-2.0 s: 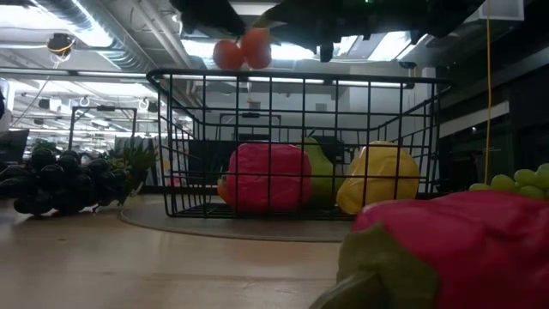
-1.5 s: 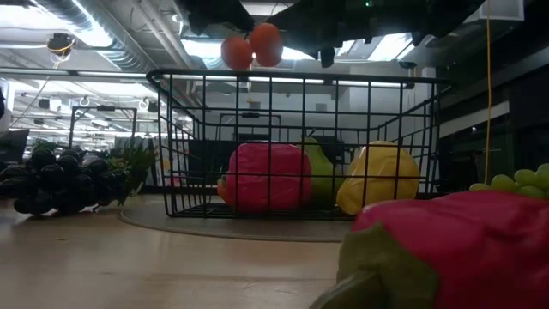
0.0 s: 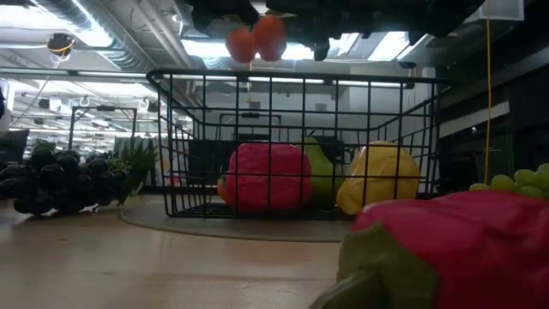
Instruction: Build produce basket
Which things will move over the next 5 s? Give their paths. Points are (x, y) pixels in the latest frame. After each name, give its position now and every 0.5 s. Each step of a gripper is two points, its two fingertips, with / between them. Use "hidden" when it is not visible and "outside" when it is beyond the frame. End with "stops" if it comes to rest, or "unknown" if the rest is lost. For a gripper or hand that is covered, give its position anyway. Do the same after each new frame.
cluster of oranges: (256, 39) (267, 42) (267, 47) (264, 49) (263, 50) (263, 49) (262, 48) (266, 45) (268, 30) (265, 26) (289, 120)
robot's left gripper: (255, 19)/(255, 19) (267, 22)/(267, 22) (265, 26)/(265, 25) (263, 29)/(263, 29) (263, 29)/(263, 29) (263, 29)/(263, 28) (263, 31)/(264, 24) (229, 19)/(232, 13) (172, 51)/(175, 46) (169, 62)/(173, 58) (170, 61)/(173, 58)
robot's right gripper: (262, 8)/(264, 27) (263, 14)/(264, 33) (263, 19)/(264, 34) (263, 27)/(264, 35) (264, 29)/(264, 34) (264, 30)/(264, 31) (264, 33)/(264, 33) (264, 34)/(264, 34) (267, 15)/(267, 16) (265, 7)/(265, 8) (265, 0)/(262, 16)

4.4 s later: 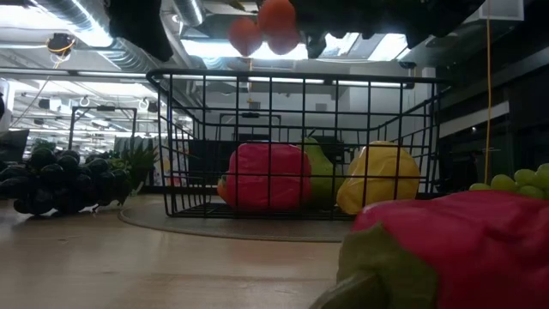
cluster of oranges: (265, 27) (283, 96) (307, 161) (312, 178) (306, 185) stops
green grape bunch: (523, 189) (523, 189) (523, 189) (523, 189) (523, 189) (523, 189) (523, 191) (523, 194) (522, 190) (504, 139) (449, 57)
red bell pepper: (269, 177) (267, 177) (260, 177) (250, 177) (240, 177) stops
robot's left gripper: (169, 61)/(173, 57) (170, 61)/(173, 58) (162, 66)/(165, 61) (158, 68)/(161, 64) (160, 67)/(164, 63) stops
robot's right gripper: (265, 9)/(265, 11) outside/(263, 13) (266, 6)/(263, 23) (290, 1)/(288, 21) (438, 35)/(445, 53) (510, 104)/(520, 113) (528, 185)/(539, 196) (529, 223)/(542, 230) (539, 223)/(541, 225) (529, 138)/(530, 138) (417, 42)/(417, 42)

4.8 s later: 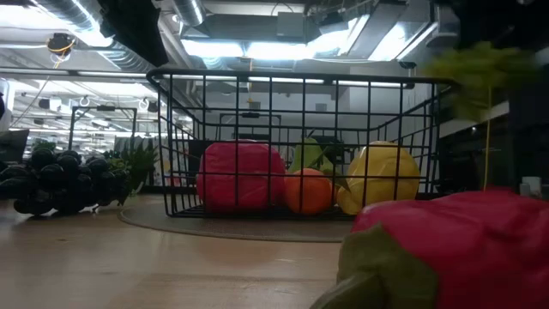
green grape bunch: (482, 76) (398, 29) (343, 4) (331, 1) (327, 0) (327, 0) (330, 1) (334, 12) (334, 69) (333, 125) (333, 148)
robot's right gripper: (456, 72)/(457, 72) (378, 9)/(378, 9) outside outside outside outside outside outside outside outside outside

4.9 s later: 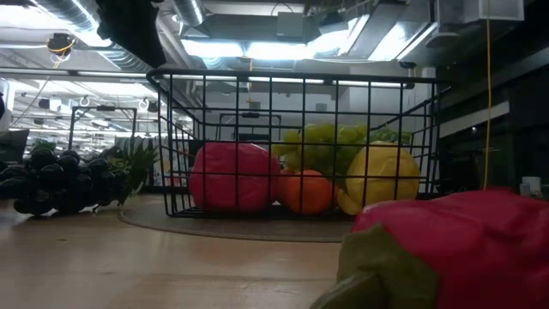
red chili pepper: (450, 256) (450, 256) (450, 256) (450, 256) (450, 256) (450, 256) (450, 256) (446, 257) (440, 258) (433, 260) hidden
robot's left gripper: (161, 66)/(166, 63) (159, 64)/(163, 60) (160, 63)/(162, 60) (160, 63)/(162, 60) (156, 62)/(158, 55) (161, 37)/(160, 25) (176, 45)/(174, 32) (181, 45)/(180, 32) stops
robot's right gripper: outside outside outside outside outside outside (491, 68)/(408, 118) outside/(476, 267) outside/(485, 292) outside/(546, 302) (421, 41)/(420, 42)

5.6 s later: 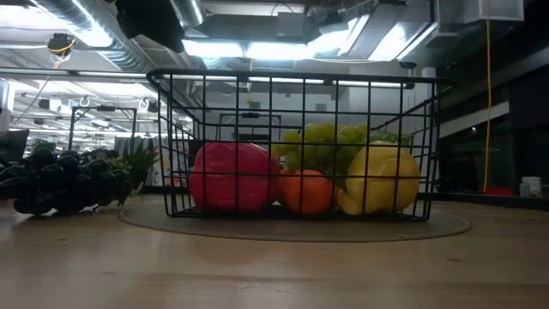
red chili pepper: hidden hidden (269, 37) (264, 62) (261, 92) (256, 128) (253, 149) stops
robot's left gripper: (182, 49)/(181, 38) (181, 49)/(180, 37) (180, 49)/(180, 38) (180, 49)/(179, 38) (179, 51)/(178, 40) (159, 65)/(157, 56) (98, 88)/(101, 81) (87, 109)/(91, 107) (35, 127)/(31, 125) (36, 76)/(35, 74) (73, 57)/(73, 52)
robot's right gripper: outside outside (288, 44)/(289, 43) (267, 53)/(270, 54) (262, 53)/(269, 55) (291, 62)/(302, 67) (376, 59)/(381, 61) (409, 6)/(418, 15) outside outside outside

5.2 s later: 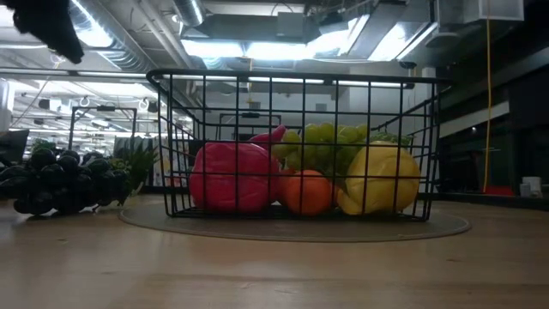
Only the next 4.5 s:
dark grape bunch: (65, 182) (65, 182) (65, 182) (65, 182) (65, 182) (65, 182) (67, 186) (64, 186) (59, 184) (93, 129)
robot's left gripper: (80, 61)/(82, 55) (94, 84)/(97, 74) (107, 76)/(109, 64) (92, 75)/(93, 62) (109, 65)/(106, 45) (78, 115)/(80, 97) (72, 167)/(73, 160) (59, 204)/(63, 207) (58, 192)/(58, 192) (99, 142)/(100, 141)
robot's right gripper: outside (357, 11)/(370, 15) (370, 51)/(376, 47) (418, 77)/(425, 89) (445, 93)/(449, 106) (453, 93)/(456, 106) stops

